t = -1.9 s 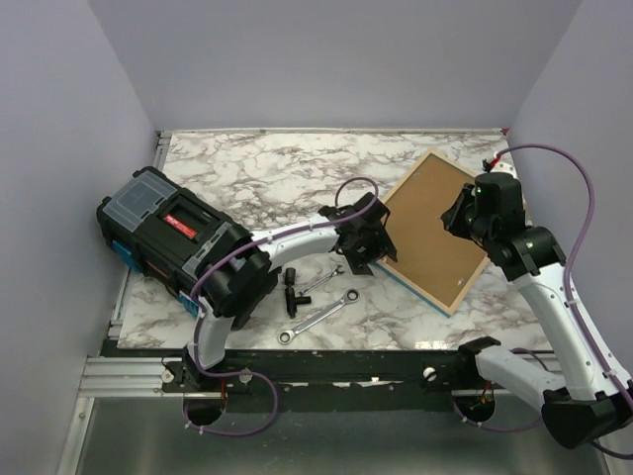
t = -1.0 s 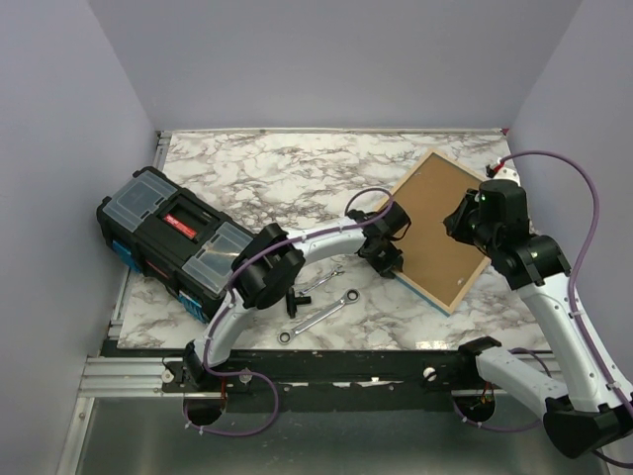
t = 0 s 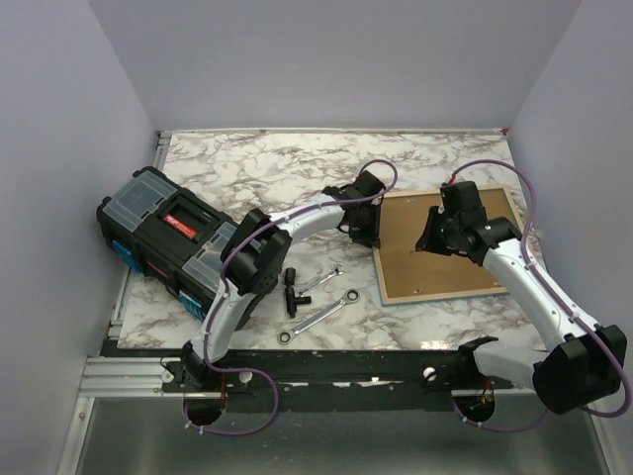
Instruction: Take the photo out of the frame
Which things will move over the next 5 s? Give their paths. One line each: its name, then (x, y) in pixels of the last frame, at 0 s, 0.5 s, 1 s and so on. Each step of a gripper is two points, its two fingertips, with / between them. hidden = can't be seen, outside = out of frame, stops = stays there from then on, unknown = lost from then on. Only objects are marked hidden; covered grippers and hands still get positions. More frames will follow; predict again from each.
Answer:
yellow-handled screwdriver: (432, 245) (411, 237) (394, 220) (387, 212) (385, 211) (385, 214) (386, 218) (395, 225) hidden (380, 247) (358, 263)
robot's left gripper: (371, 245)/(377, 245) (356, 231)/(375, 232) (347, 251)/(366, 252) (378, 287)/(388, 286) (383, 289)/(387, 289) (374, 293)/(377, 292) (372, 290)/(379, 288) (370, 290)/(381, 287) (364, 264)/(382, 265) (319, 223)/(340, 229) (292, 227)/(315, 238)
robot's right gripper: (421, 245)/(426, 246) (403, 245)/(408, 245) (384, 229)/(388, 230) (379, 219)/(384, 219) (377, 219)/(382, 219) (378, 221)/(382, 221) (378, 225)/(383, 225) (388, 234)/(393, 234) (409, 243)/(414, 243) (377, 246)/(381, 247) (346, 264)/(350, 265)

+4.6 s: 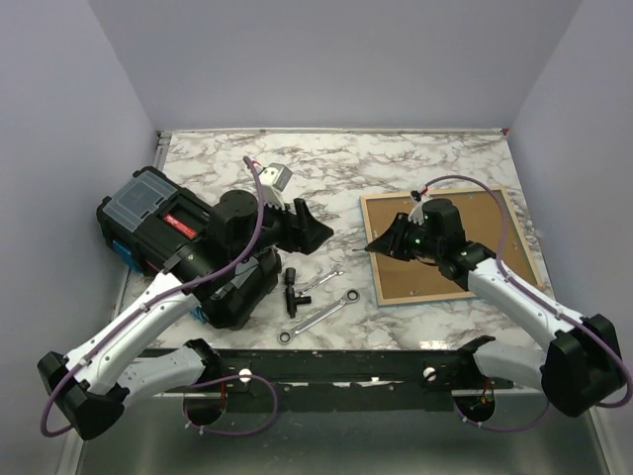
yellow-handled screwdriver: (380, 247) (353, 267) (325, 286) (309, 298) (303, 309) (301, 316) stops
robot's left gripper: (312, 224)/(333, 231) (289, 227)/(312, 239) (285, 235)/(308, 247) (287, 236)/(311, 247) (277, 230)/(302, 239) (266, 226)/(293, 233) (267, 226)/(293, 233) (269, 227)/(295, 233) (272, 226)/(298, 232) (287, 230)/(319, 233) (302, 241)/(332, 236)
robot's right gripper: (370, 246)/(374, 247) (342, 267)/(345, 268) (312, 295)/(315, 295) (299, 306)/(302, 305) (293, 309)/(296, 308) (294, 318)/(297, 316) (294, 318)/(305, 313) (296, 309)/(314, 301) (308, 286)/(332, 277) (360, 277)/(390, 276) (377, 288)/(408, 289)

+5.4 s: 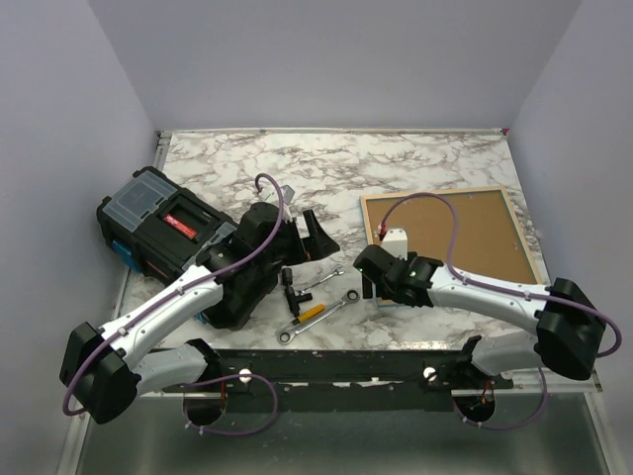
blue picture frame: (446, 242) (446, 242) (447, 238) (441, 230) (429, 222) (421, 217) (408, 211) (379, 204) (380, 205) (374, 198) (377, 189)
brown backing board: (446, 242) (446, 242) (447, 238) (441, 229) (429, 221) (421, 216) (408, 210) (379, 203) (380, 204) (374, 197) (377, 188)
robot's left gripper: (311, 252)/(339, 247) (308, 250)/(337, 247) (316, 246)/(341, 237) (345, 238)/(365, 225) (356, 242)/(374, 230) (364, 232)/(369, 229) (350, 219)/(356, 215) (318, 204)/(323, 200) (318, 206)/(323, 202) (317, 198)/(322, 193) (283, 190)/(306, 175)
robot's right gripper: (370, 286)/(401, 284) (374, 287)/(382, 286) (379, 281)/(380, 281) (377, 266)/(378, 266) (374, 259)/(375, 259) (368, 256)/(370, 255) (350, 245)/(384, 229) (344, 261)/(372, 235) (350, 248)/(377, 227) (362, 232)/(369, 226) (369, 222)/(375, 218)

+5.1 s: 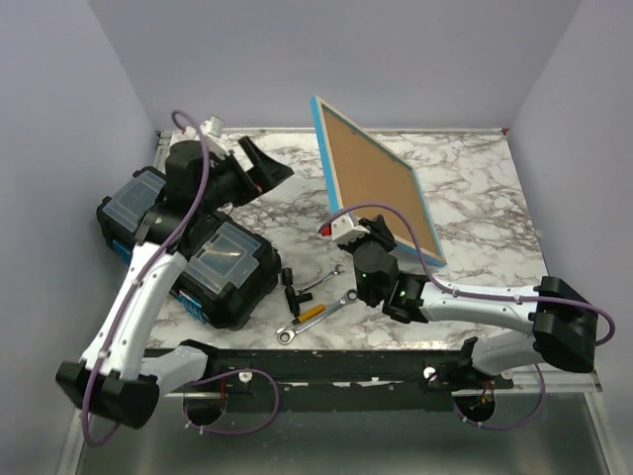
blue picture frame: (378, 187) (398, 134) (407, 147) (417, 161) (427, 175) (420, 182) (413, 189) (413, 189) (413, 189) (418, 188) (425, 186)
brown backing board: (378, 186) hidden hidden hidden (428, 180) (425, 186) (422, 191) stops
robot's left gripper: (266, 183)/(291, 169) (233, 186)/(262, 176) (239, 193)/(267, 183) (245, 203)/(272, 192) (257, 214)/(283, 207) (262, 217)/(287, 211) (279, 222)/(305, 219) (304, 228)/(329, 229) (288, 220)/(316, 226) (286, 225)/(315, 230) (285, 224)/(313, 230)
robot's right gripper: (369, 218)/(376, 214) (395, 179)/(405, 179) (427, 186)/(435, 189) (466, 195)/(470, 200) (455, 208)/(457, 215) (448, 219)/(454, 235) (444, 227)/(457, 249) (394, 221)/(417, 226) (335, 212)/(359, 211) (337, 219)/(346, 218) (344, 209)/(351, 209)

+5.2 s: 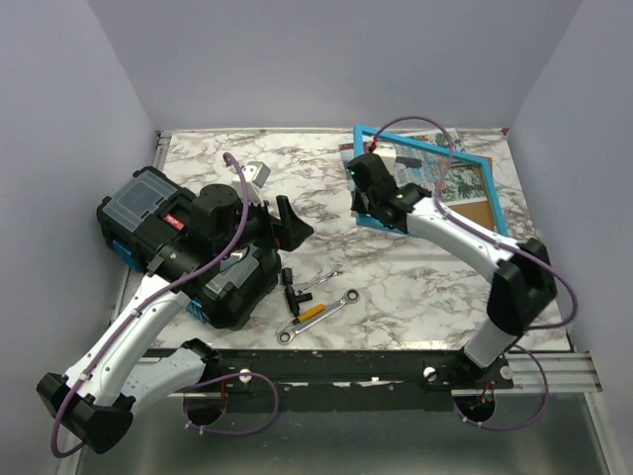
blue picture frame: (427, 185) (462, 230) (468, 247) (472, 258) (477, 275) (475, 284) (474, 289) stops
robot's left gripper: (284, 223)/(313, 229) (312, 235)/(339, 233) (348, 246)/(375, 240) (384, 242)/(405, 236) (387, 255)/(408, 249) (371, 252)/(396, 250) (365, 244)/(391, 246) (357, 226)/(384, 233) (328, 210)/(358, 225) (311, 211)/(340, 232) (314, 217)/(342, 241)
robot's right gripper: (358, 200)/(365, 201) (398, 253)/(405, 254) (404, 276)/(410, 277) (408, 290)/(415, 291) (404, 309)/(410, 310) (396, 321)/(402, 322) (392, 324)/(399, 326) (381, 302)/(407, 311) (403, 235)/(433, 250) (457, 195)/(482, 217) (476, 200)/(500, 221)

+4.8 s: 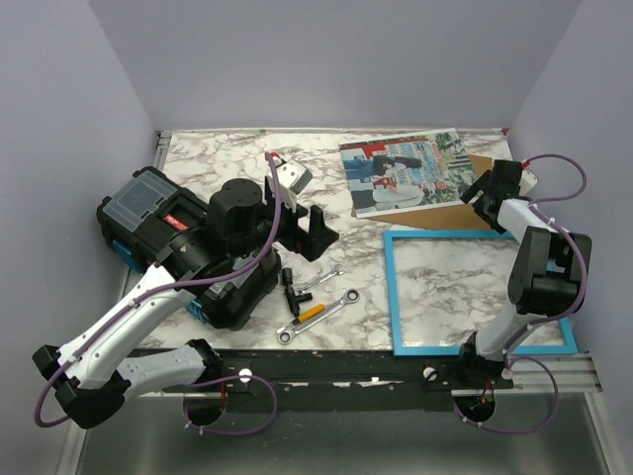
brown backing board: (422, 191) (421, 189) (420, 187) (419, 186) (418, 186) (416, 182) stops
robot's left gripper: (310, 213)/(339, 235) (317, 219)/(345, 243) (318, 218)/(346, 242) (319, 219)/(347, 243) (320, 219)/(347, 244) (320, 219)/(348, 244) (321, 220)/(349, 244) (321, 221)/(348, 246) (322, 220)/(349, 245) (326, 220)/(357, 233) (341, 217)/(370, 204)
robot's right gripper: (470, 202)/(494, 223) (475, 200)/(497, 220) (467, 178)/(487, 197) (471, 181)/(493, 202) (462, 198)/(481, 224) (465, 200)/(482, 225) (464, 195)/(485, 217) (441, 188)/(457, 211) (387, 189)/(406, 204) (389, 200)/(416, 212) (412, 204)/(442, 217)

